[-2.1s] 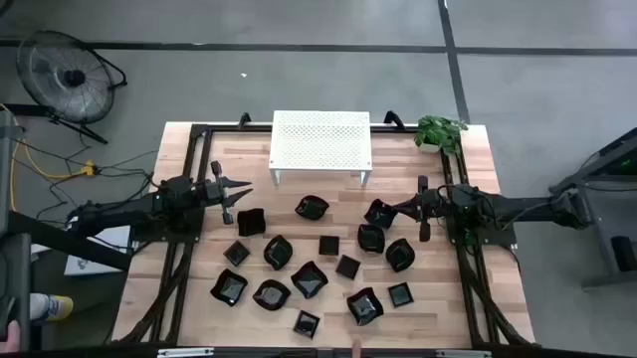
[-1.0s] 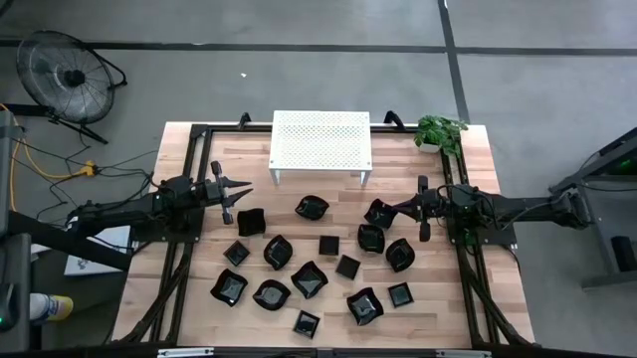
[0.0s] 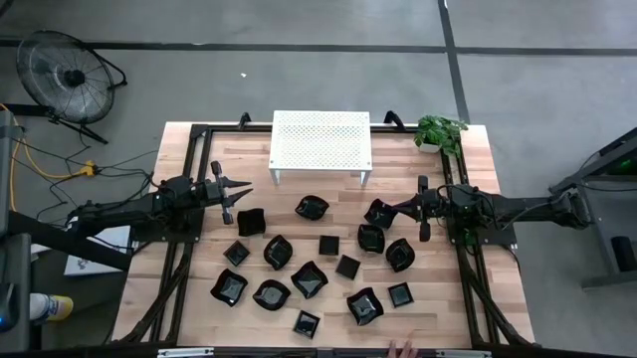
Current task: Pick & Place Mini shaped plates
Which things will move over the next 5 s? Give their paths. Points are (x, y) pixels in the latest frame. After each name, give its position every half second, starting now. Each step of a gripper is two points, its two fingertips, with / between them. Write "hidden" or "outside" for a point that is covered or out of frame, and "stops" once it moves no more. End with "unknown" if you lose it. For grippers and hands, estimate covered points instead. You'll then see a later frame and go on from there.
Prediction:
robot's right gripper: (392, 208)/(392, 207) (392, 208)/(392, 207) (392, 208)/(392, 207) (392, 208)/(392, 208) (393, 204)/(393, 204) (402, 196)/(402, 195) (399, 202)/(400, 202) (393, 206)/(394, 205) (392, 209)/(397, 202) (387, 204)/(392, 198) (389, 209)/(394, 203)

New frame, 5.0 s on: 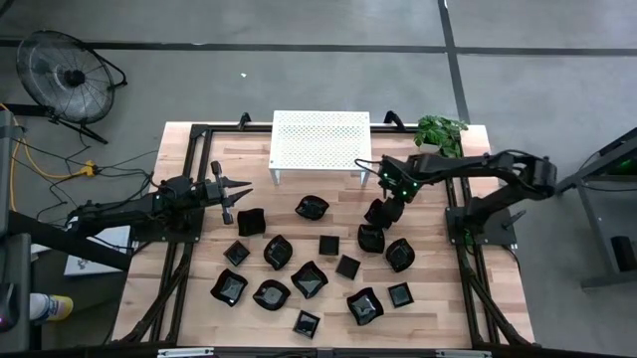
black wavy mini plate: (380, 214) (380, 214) (381, 215) (382, 216) (381, 202) (374, 166) (365, 140) (351, 131) (348, 132) (351, 127) (351, 128)
robot's right gripper: (389, 209)/(394, 203) (389, 212)/(393, 207) (391, 210)/(391, 209) (393, 210)/(393, 210) (394, 206)/(394, 206) (387, 177)/(387, 177) (376, 124)/(376, 124) (365, 134)/(365, 134) (362, 133)/(362, 133) (365, 129)/(365, 129) (365, 129)/(365, 129)

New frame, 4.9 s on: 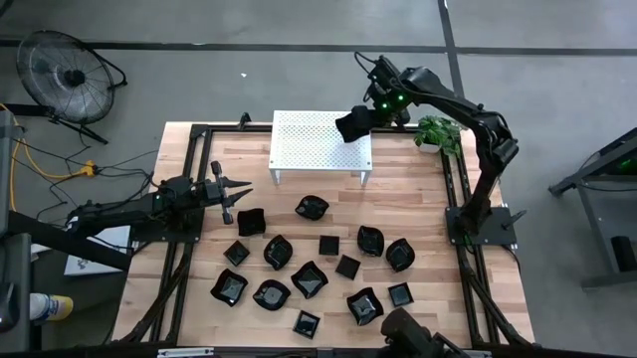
black wavy mini plate: (351, 127) (349, 129) (347, 133) (347, 135) stops
robot's right gripper: (365, 130)/(365, 130) (363, 130)/(363, 130) (361, 134)/(361, 134) (361, 136)/(361, 136) (360, 137)/(361, 137) (359, 137)/(361, 137) (358, 138)/(361, 137) (360, 139)/(364, 138) (366, 142)/(372, 140) (377, 141)/(383, 138) (388, 146)/(395, 142)

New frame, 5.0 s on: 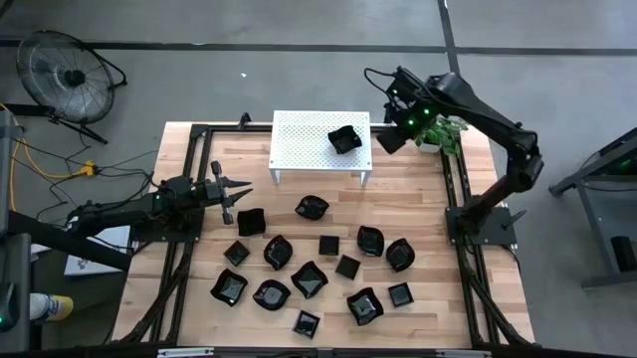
robot's right gripper: (388, 146)/(395, 142) (394, 165)/(400, 160) (391, 183)/(397, 176) (391, 203)/(396, 196) (388, 248)/(394, 242) (377, 276)/(383, 271) (373, 286)/(379, 282) (372, 290)/(377, 286) (378, 285)/(384, 280) (380, 281)/(386, 275) (372, 297)/(378, 290)

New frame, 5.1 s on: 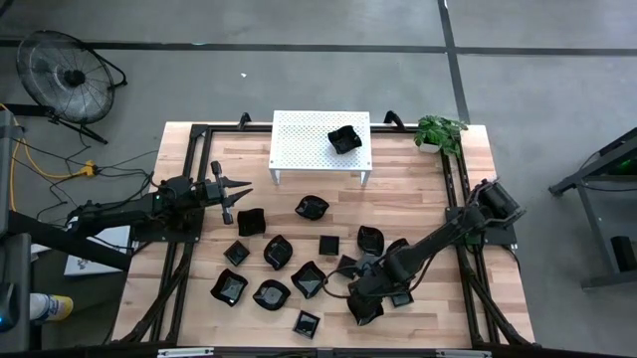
black wavy mini plate: (365, 306) (365, 306) (365, 306) (367, 307) (370, 309) (364, 292) (359, 245) (358, 189) (353, 156) (350, 144) (348, 137)
robot's right gripper: (372, 297)/(378, 291) (371, 298)/(377, 292) (370, 297)/(376, 292) (373, 295)/(376, 292) (373, 295)/(373, 294) (365, 279)/(365, 279) (361, 227)/(361, 227) (363, 171)/(363, 171) (360, 141)/(360, 141) (353, 123)/(353, 123) (352, 118)/(352, 118)

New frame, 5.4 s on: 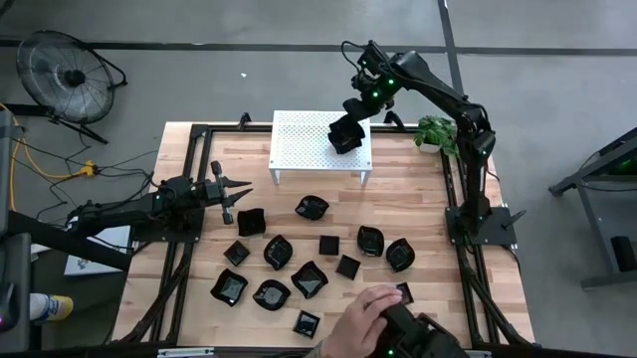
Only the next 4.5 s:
robot's right gripper: (352, 122)/(352, 122) (351, 125)/(351, 125) (351, 127)/(352, 126) (351, 131)/(353, 131) (365, 151)/(368, 148) (362, 221)/(363, 216) (341, 266)/(339, 262) (330, 263)/(327, 257) (327, 262)/(321, 252) (333, 269)/(328, 260)

